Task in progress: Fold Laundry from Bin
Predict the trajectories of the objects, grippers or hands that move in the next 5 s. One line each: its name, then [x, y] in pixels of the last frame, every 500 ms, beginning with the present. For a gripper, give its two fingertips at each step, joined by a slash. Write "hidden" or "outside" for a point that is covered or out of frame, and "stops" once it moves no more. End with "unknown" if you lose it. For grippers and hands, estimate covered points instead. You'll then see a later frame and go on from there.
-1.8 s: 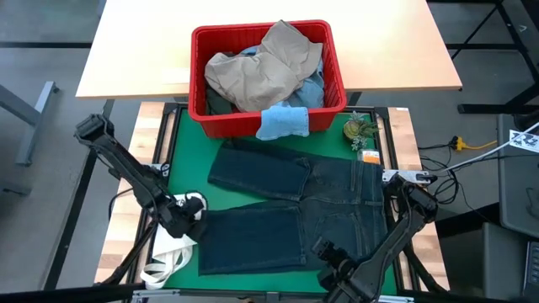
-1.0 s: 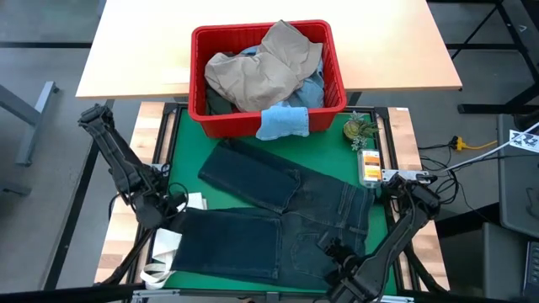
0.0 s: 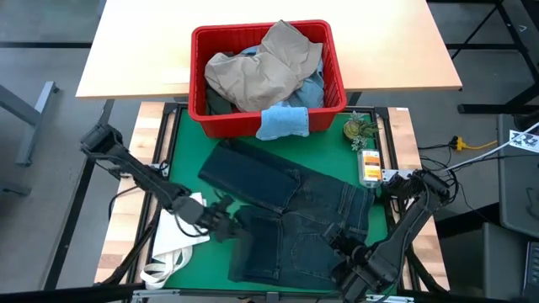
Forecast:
left gripper: [247, 232]/[245, 237] [283, 237]/[280, 241] [308, 243]/[306, 247] [323, 244]/[321, 247] [324, 244]/[322, 247] [331, 247]/[319, 259] [333, 250]/[306, 267] [325, 247]/[291, 257] [293, 217]/[275, 231] [289, 224]/[276, 238] [285, 231]/[277, 245]
right gripper: [323, 236]/[330, 229] [326, 234]/[333, 227] [329, 231]/[335, 225] [329, 231]/[335, 225] [329, 231]/[335, 225] [329, 231]/[335, 225] [332, 229]/[338, 223] [344, 229]/[350, 221] [364, 235]/[366, 221] [355, 236]/[358, 222] [346, 238]/[350, 223]

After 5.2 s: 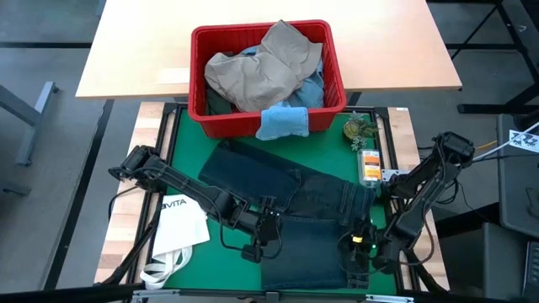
left gripper: [284, 234]/[278, 248] [284, 234]/[278, 248] [284, 234]/[278, 248] [282, 236]/[278, 247] [281, 238]/[278, 245] [284, 238]/[281, 246] [288, 239]/[285, 248] [291, 239]/[289, 249] stops
right gripper: [343, 238]/[346, 224] [341, 240]/[344, 226] [335, 238]/[339, 226] [341, 237]/[344, 228] [347, 235]/[349, 230] [353, 234]/[354, 230] [358, 233]/[358, 228] stops

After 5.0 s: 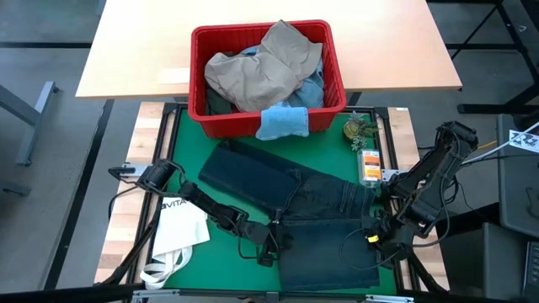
left gripper: [293, 239]/[291, 248] [295, 237]/[293, 248] [296, 233]/[295, 241] [294, 224]/[293, 229] [293, 222]/[292, 226] [291, 223]/[290, 229] [291, 236]/[289, 245] [287, 254]/[284, 264] stops
right gripper: [361, 231]/[362, 227] [363, 234]/[364, 227] [357, 244]/[358, 226] [351, 232]/[352, 225] [347, 230]/[348, 226] [348, 235]/[350, 229] [350, 254]/[352, 243] [349, 271]/[352, 257] [347, 275]/[349, 263] [346, 278]/[348, 266] [345, 280]/[347, 270]

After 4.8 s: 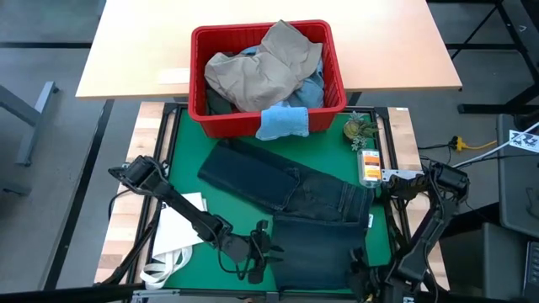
left gripper: [284, 250]/[283, 260] [282, 262]/[279, 271] [280, 271]/[276, 280] [277, 272]/[275, 277] [279, 259]/[277, 263] [281, 243]/[280, 248] [284, 230]/[283, 235] [284, 228]/[282, 233] [276, 207]/[275, 222] [269, 185]/[267, 211] [271, 185]/[270, 211]
right gripper: [345, 279]/[348, 268] [344, 280]/[346, 272] [343, 281]/[344, 275] [343, 280]/[344, 275] [346, 268]/[348, 264] [350, 254]/[351, 250] [353, 243]/[354, 239] [352, 242]/[354, 237] [353, 246]/[355, 238] stops

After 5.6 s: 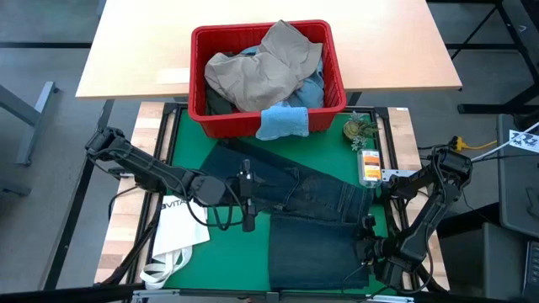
dark blue jeans: [297, 212] [297, 212] [297, 212] [297, 212] [297, 212] [297, 212] [297, 212] [299, 212] [303, 213] [307, 215] [313, 218]
left gripper: [275, 185]/[273, 210] [276, 184]/[274, 210] [274, 181]/[272, 207] [241, 157]/[237, 181] [225, 154]/[220, 173] [221, 158]/[216, 174] [217, 164]/[215, 169] [220, 164]/[217, 168] [223, 163]/[220, 166] [230, 162]/[226, 166] [250, 174]/[247, 178]
right gripper: [353, 250]/[355, 238] [353, 250]/[355, 238] [353, 250]/[355, 238] [353, 251]/[355, 240] [354, 255]/[356, 243] [355, 260]/[357, 247] [352, 257]/[350, 247] [350, 257]/[349, 246] [350, 257]/[348, 246] [347, 256]/[345, 245] [341, 253]/[338, 242]

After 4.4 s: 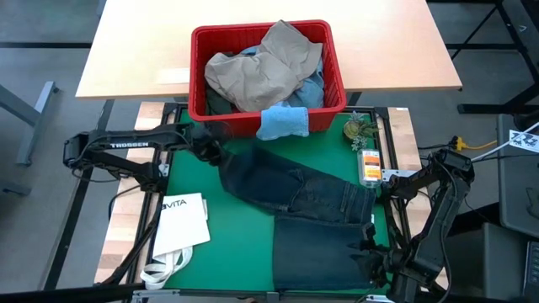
dark blue jeans: [306, 214] [312, 217] [317, 219] [320, 220] [322, 223] stops
left gripper: [224, 159]/[221, 162] [245, 171]/[242, 175] [270, 183]/[267, 188] [297, 191]/[295, 195] [325, 199]/[324, 203] [338, 205]/[337, 209] [348, 209]/[346, 214] [351, 206]/[345, 220] [348, 196]/[335, 208] [339, 190]/[322, 196] [320, 184]/[309, 197]
right gripper: [349, 257]/[347, 246] [343, 254]/[340, 243] [339, 245]/[339, 233] [347, 229]/[349, 217] [357, 213]/[359, 202] [359, 209]/[360, 199] [358, 209]/[360, 199] [358, 209]/[360, 199] [358, 211]/[360, 200] [354, 222]/[357, 210] [352, 236]/[354, 224]

